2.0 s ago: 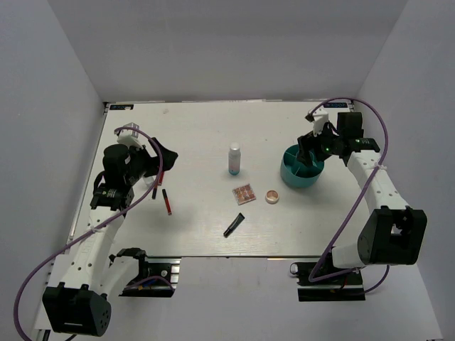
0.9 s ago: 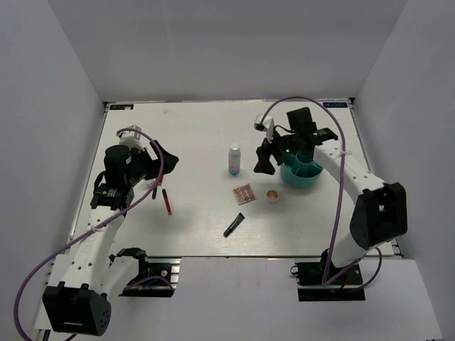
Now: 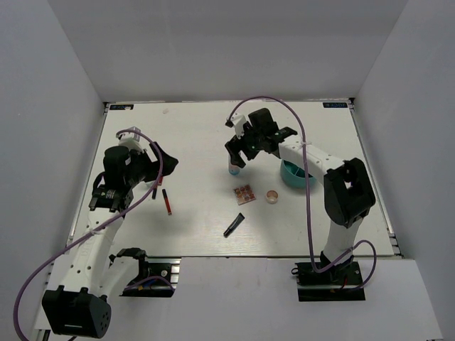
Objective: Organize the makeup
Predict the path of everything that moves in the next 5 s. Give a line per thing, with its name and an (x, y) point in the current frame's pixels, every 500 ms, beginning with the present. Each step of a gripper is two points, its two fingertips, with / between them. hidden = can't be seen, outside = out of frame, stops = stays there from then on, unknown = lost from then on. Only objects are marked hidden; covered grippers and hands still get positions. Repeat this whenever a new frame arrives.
white bottle with blue base: (234, 159) (234, 159) (235, 158) (272, 130) (309, 140) (309, 149) (307, 152) stops
robot's left gripper: (157, 165)/(176, 160) (157, 166)/(175, 161) (157, 166)/(175, 161) (157, 165)/(176, 161) (159, 163)/(178, 160) (160, 164)/(178, 160) (159, 163)/(178, 160) (159, 164)/(178, 161) (160, 165)/(178, 162) (161, 163)/(179, 160) (150, 156)/(170, 150)
robot's right gripper: (232, 162)/(244, 148) (229, 160)/(238, 149) (231, 158)/(238, 150) (268, 128)/(278, 120) (304, 137)/(317, 132) (307, 145)/(320, 140) (305, 148)/(317, 144) (303, 153)/(314, 149) (302, 155)/(313, 151) (300, 155)/(316, 149) (302, 142)/(319, 135)

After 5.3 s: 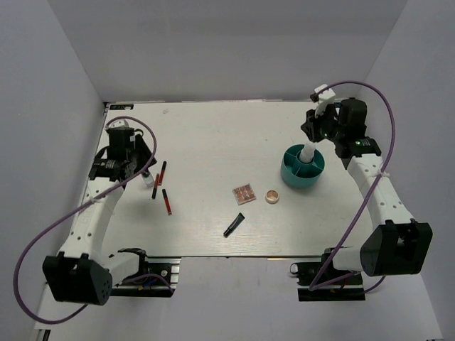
red lip gloss with black cap: (162, 173) (162, 173) (162, 173) (162, 173) (162, 173) (162, 173) (163, 173) (165, 173) (195, 153) (235, 132) (276, 129)
robot's left gripper: (139, 166)/(152, 159) (134, 179)/(153, 171) (136, 174)/(155, 167) (134, 161)/(153, 155) (154, 153)/(163, 152) (159, 160)/(167, 159) (161, 163)/(169, 162) (164, 167)/(167, 167) (177, 148)/(179, 147) (241, 123)/(242, 123) (279, 122)/(281, 122)
robot's right gripper: (301, 126)/(305, 124) (278, 133)/(288, 125) (279, 138)/(289, 130) (279, 139)/(289, 131) (279, 139)/(289, 131) (279, 142)/(289, 134) (279, 142)/(290, 134) (280, 143)/(290, 135) (280, 143)/(290, 135) (298, 138)/(298, 138) (314, 133)/(314, 133)

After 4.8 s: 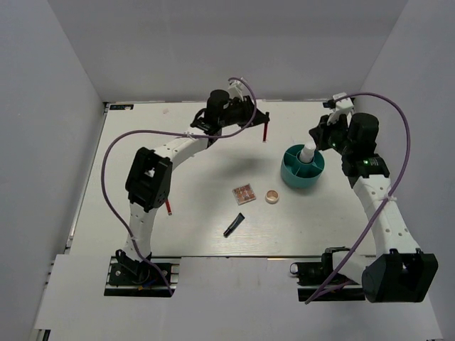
red lip gloss with black cap: (266, 127) (290, 131) (296, 132) (297, 139) (296, 148) hidden hidden hidden hidden hidden hidden
robot's left gripper: (267, 119)/(269, 119) (291, 123)/(292, 123) (298, 125)/(299, 125) (300, 132)/(302, 133) (298, 137)/(302, 139) (294, 134)/(300, 137) (240, 110)/(257, 112) (193, 176)/(198, 174) (170, 193)/(179, 190) (162, 195)/(170, 192) (162, 195)/(170, 193)
robot's right gripper: (311, 130)/(311, 130) (316, 134)/(316, 134) (319, 136)/(319, 136) (319, 137)/(319, 137) (319, 135)/(319, 135) (305, 144)/(310, 141) (283, 167)/(287, 155) (266, 165)/(266, 165) (254, 172)/(256, 169) (256, 171)/(258, 167) (257, 170)/(259, 167)

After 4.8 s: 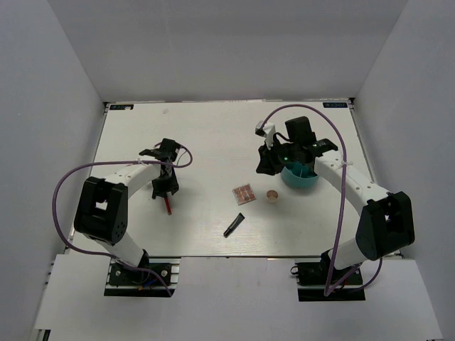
red lip gloss with black cap: (166, 202) (167, 202) (169, 201) (177, 196) (201, 178) (253, 136) (290, 137) (294, 139) (294, 142) hidden hidden
robot's left gripper: (162, 195)/(171, 193) (161, 196)/(169, 195) (166, 195)/(171, 195) (175, 191)/(177, 191) (200, 166)/(202, 165) (254, 128)/(256, 128) (293, 128)/(294, 129) (299, 126)/(300, 127) (298, 136)/(300, 138) (294, 131)/(300, 135) (211, 112)/(229, 112)
robot's right gripper: (256, 170)/(259, 167) (257, 170)/(259, 167) (257, 170)/(260, 167) (258, 170)/(260, 166) (263, 156)/(263, 156) (298, 115)/(298, 115) (313, 118)/(313, 118) (316, 121)/(316, 121) (315, 123)/(315, 123) (309, 125)/(309, 124) (274, 158)/(278, 141)

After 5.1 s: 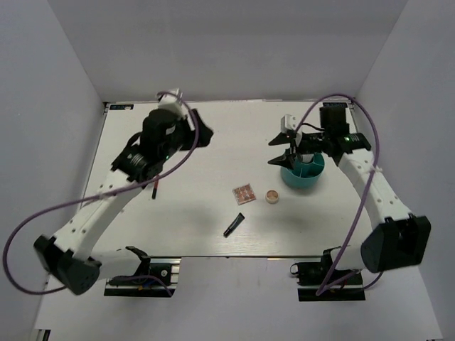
dark red lip gloss with black cap: (156, 186) hidden hidden (156, 186) (156, 186) (156, 186) (156, 186) (156, 186) (161, 184) (165, 182) (167, 181)
robot's left gripper: (194, 133)/(212, 130) (170, 191)/(177, 189) (159, 197)/(171, 196) (156, 191)/(167, 192) (150, 186)/(162, 189) (152, 190)/(164, 193) (151, 189)/(163, 192) (156, 187)/(167, 190) (159, 186)/(171, 189) (160, 187)/(171, 189) (164, 178)/(174, 180)
robot's right gripper: (268, 161)/(269, 144) (248, 164)/(248, 155) (252, 170)/(253, 161) (252, 169)/(253, 160) (252, 169)/(254, 160) (253, 169)/(254, 160) stops

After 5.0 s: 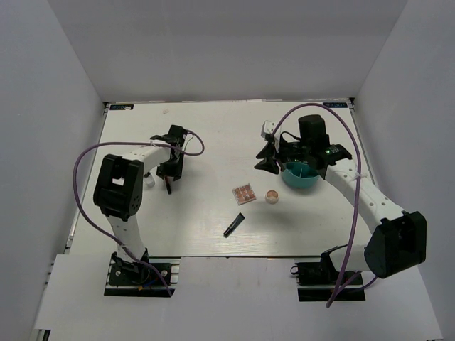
dark red lip gloss with black cap: (167, 181) (172, 180) (185, 176) (229, 152) (273, 136) (291, 135) (297, 138) (298, 144) (298, 148) (299, 150) hidden
robot's left gripper: (164, 178)/(174, 180) (171, 176)/(177, 176) (186, 171)/(188, 171) (227, 144)/(229, 144) (278, 127)/(280, 127) (294, 127)/(295, 128) (299, 132)/(301, 133) (299, 135)/(302, 137) (294, 134)/(300, 138) (233, 119)/(250, 121) (193, 177)/(212, 173)
robot's right gripper: (254, 166)/(256, 157) (256, 165)/(258, 156) (259, 162)/(262, 154) (288, 131)/(288, 131) (314, 124)/(314, 124) (322, 125)/(322, 125) (323, 129)/(323, 129) (322, 129)/(322, 129) (310, 133)/(316, 130) (284, 166)/(287, 149) (258, 192)/(256, 176)

